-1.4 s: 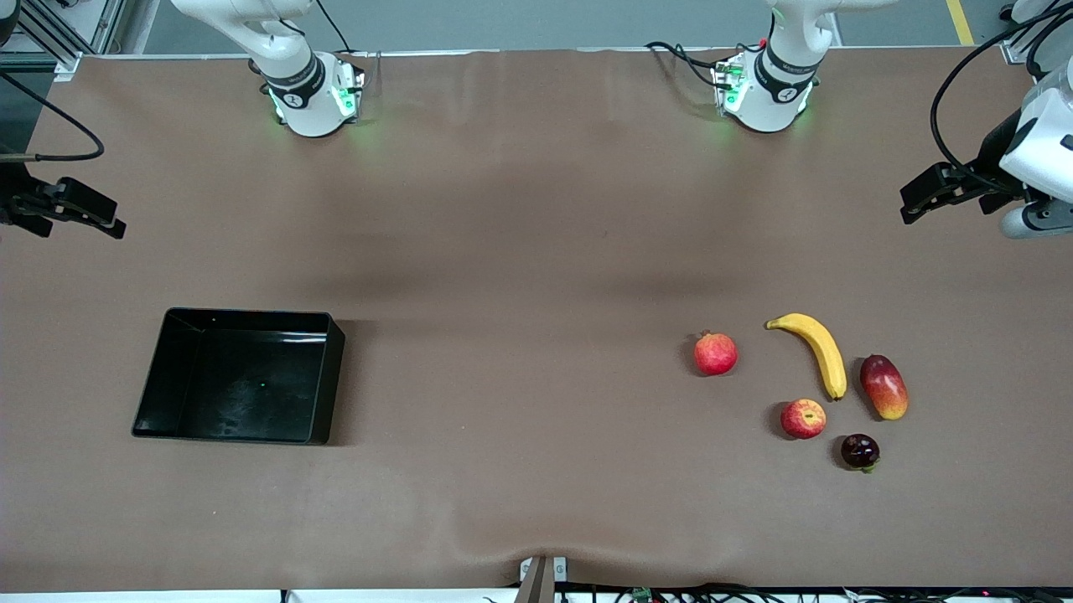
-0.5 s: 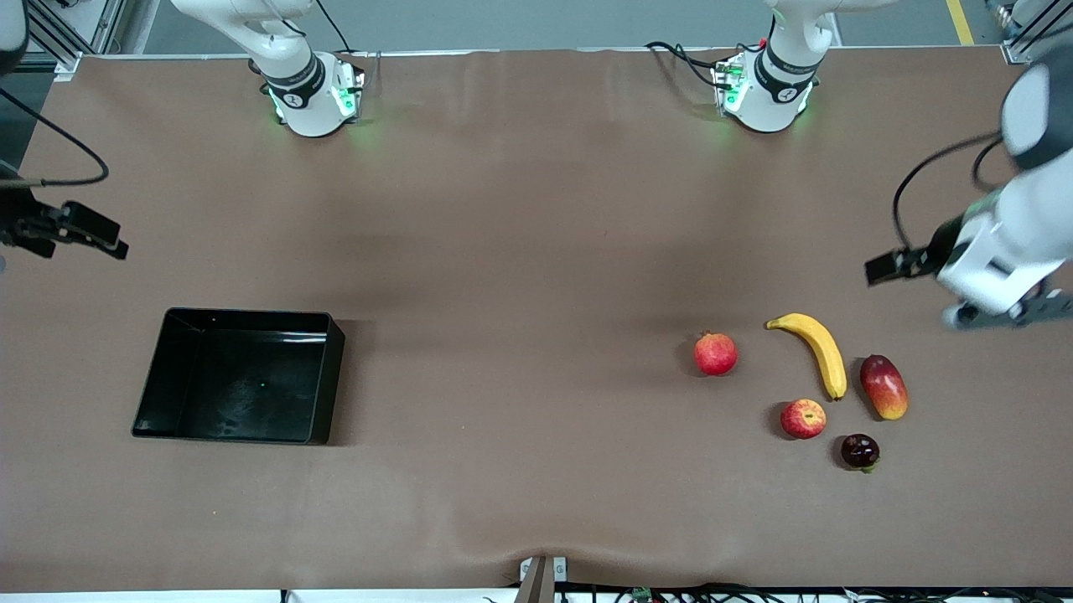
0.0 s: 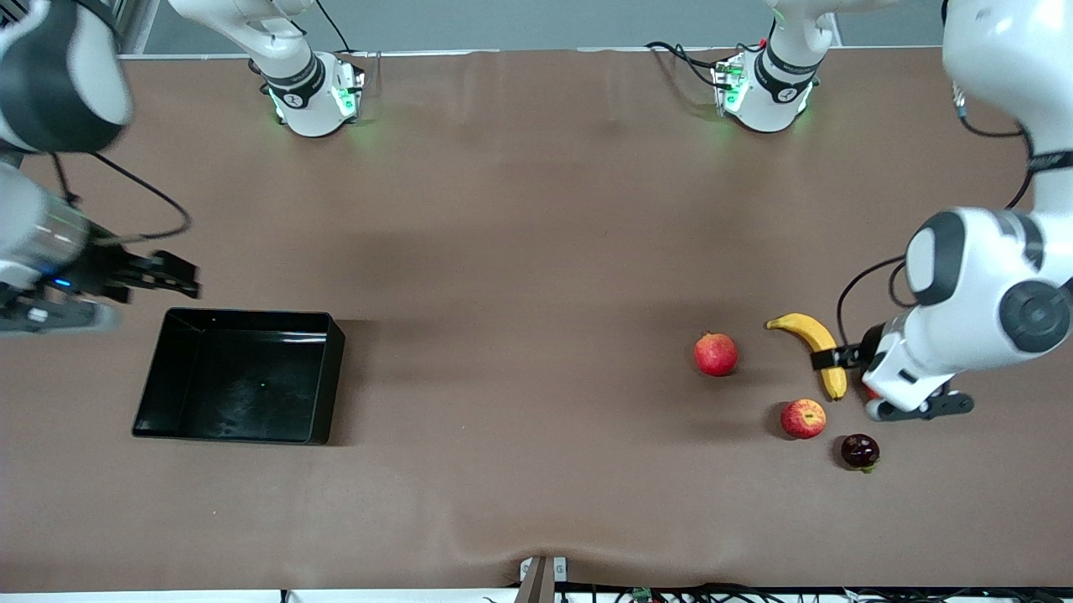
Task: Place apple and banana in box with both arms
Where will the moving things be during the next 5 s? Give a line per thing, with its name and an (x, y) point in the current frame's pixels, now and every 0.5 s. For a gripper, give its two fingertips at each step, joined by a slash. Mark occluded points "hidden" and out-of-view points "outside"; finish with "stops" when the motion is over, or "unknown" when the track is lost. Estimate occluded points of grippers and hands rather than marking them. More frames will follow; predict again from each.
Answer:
black box: (240, 375) (240, 375) (240, 375) (240, 375) (240, 375) (241, 376) (244, 378) (253, 386) (327, 371) (433, 345) (542, 304)
red apple: (803, 419) (803, 419) (803, 419) (804, 419) (805, 421) (811, 415) (825, 390) (818, 376) (794, 371) (780, 367) (773, 361)
robot's left gripper: (818, 363)/(871, 356) (813, 408)/(859, 399) (796, 423)/(840, 414) (789, 427)/(832, 418) (781, 425)/(821, 416) (789, 427)/(823, 419) (809, 396)/(845, 388) (800, 383)/(836, 371) (772, 378)/(808, 368) (763, 375)/(801, 366) (754, 369)/(792, 358)
robot's right gripper: (129, 296)/(193, 292) (219, 342)/(277, 333) (167, 356)/(222, 355) (126, 364)/(176, 368) (139, 363)/(183, 368) (151, 364)/(186, 368) (171, 366)/(173, 367) (173, 377)/(175, 377) (241, 369)/(244, 369) (347, 335)/(349, 335) (463, 291)/(466, 292)

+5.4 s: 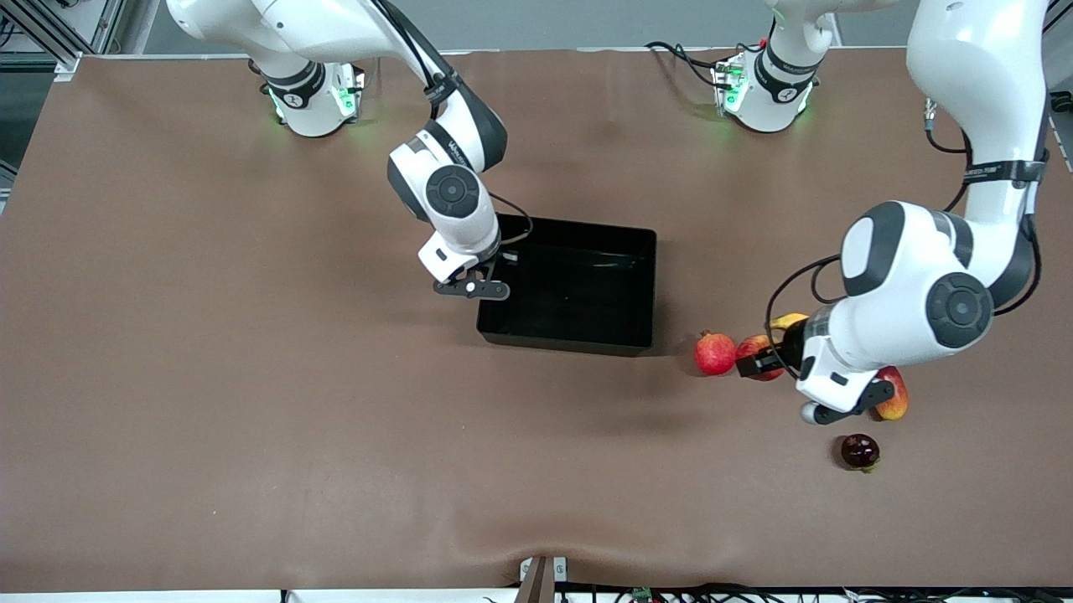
red apple: (759, 357) hidden hidden hidden (610, 281) stops
robot's left gripper: (741, 366)/(777, 353) (685, 342)/(722, 327) (609, 289)/(645, 272) (596, 288)/(628, 272) (592, 288)/(622, 275) (593, 295)/(630, 278) (617, 312)/(656, 287) (748, 347)/(789, 321) (796, 355)/(832, 329) (806, 354)/(832, 337) (811, 355)/(826, 347)
robot's right gripper: (486, 271)/(490, 271) (474, 269)/(510, 271) (429, 296)/(476, 297) (300, 330)/(349, 330) (177, 305)/(233, 308) (100, 247)/(160, 255) (65, 234)/(129, 242) (39, 232)/(106, 237) (54, 225)/(121, 228) stops

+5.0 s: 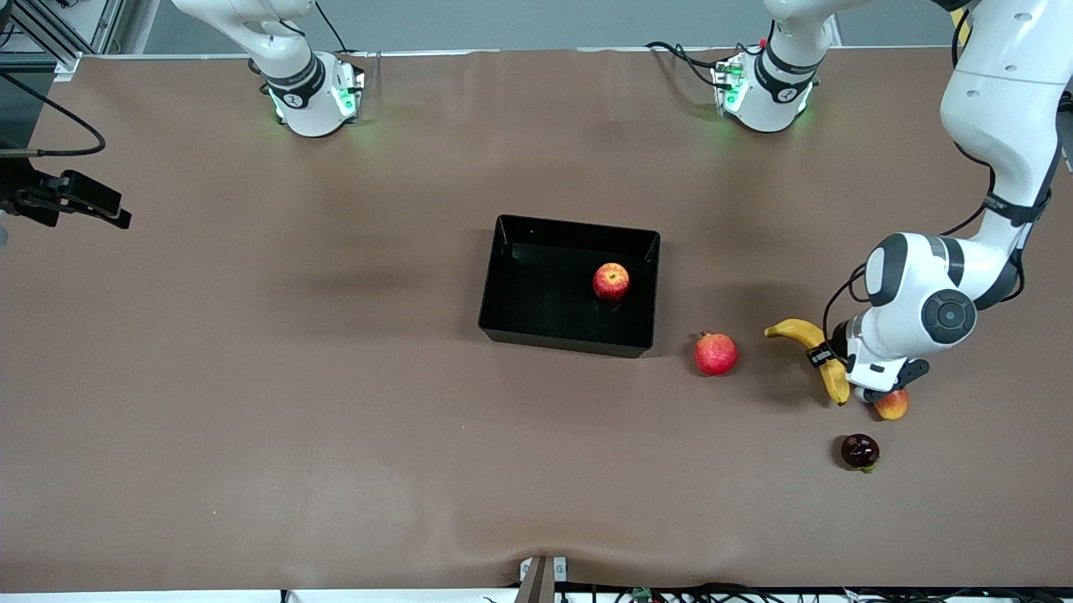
yellow banana: (816, 355) (759, 333) (645, 306) (565, 295) (553, 293) stops
robot's left gripper: (811, 355)/(825, 347) (756, 335)/(774, 330) (645, 309)/(664, 308) (565, 288)/(583, 288) (554, 283)/(572, 284) (548, 294)/(564, 295) (541, 304)/(575, 307) (574, 336)/(624, 333) (696, 372)/(751, 358) (766, 347)/(827, 333) (853, 291)/(922, 282)

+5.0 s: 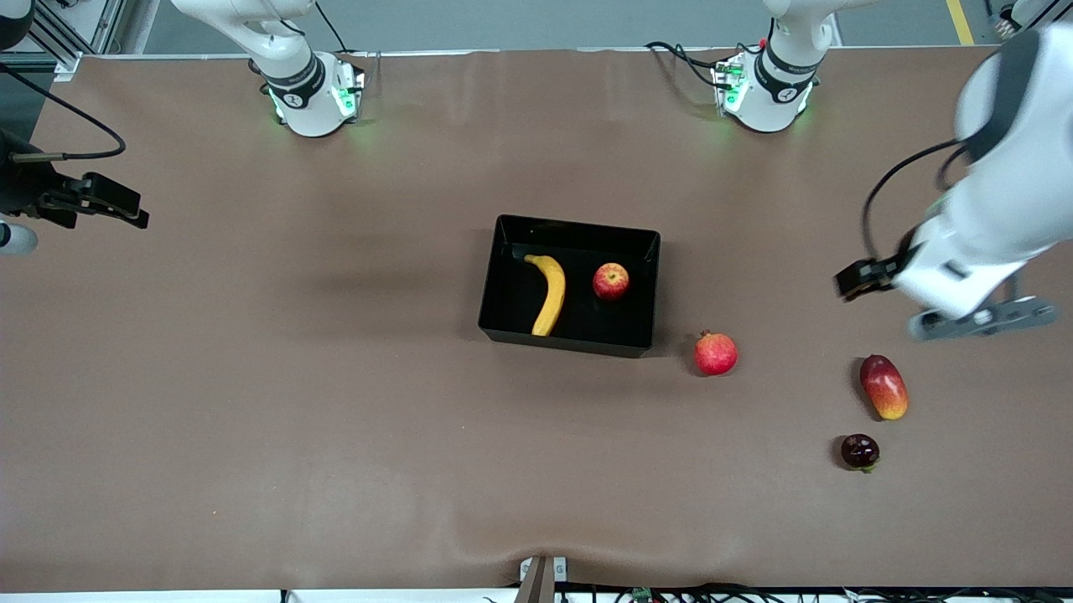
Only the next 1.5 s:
robot's left gripper: (849, 294)/(917, 285) (895, 241)/(966, 232) (895, 215)/(966, 206) (886, 212)/(956, 206)

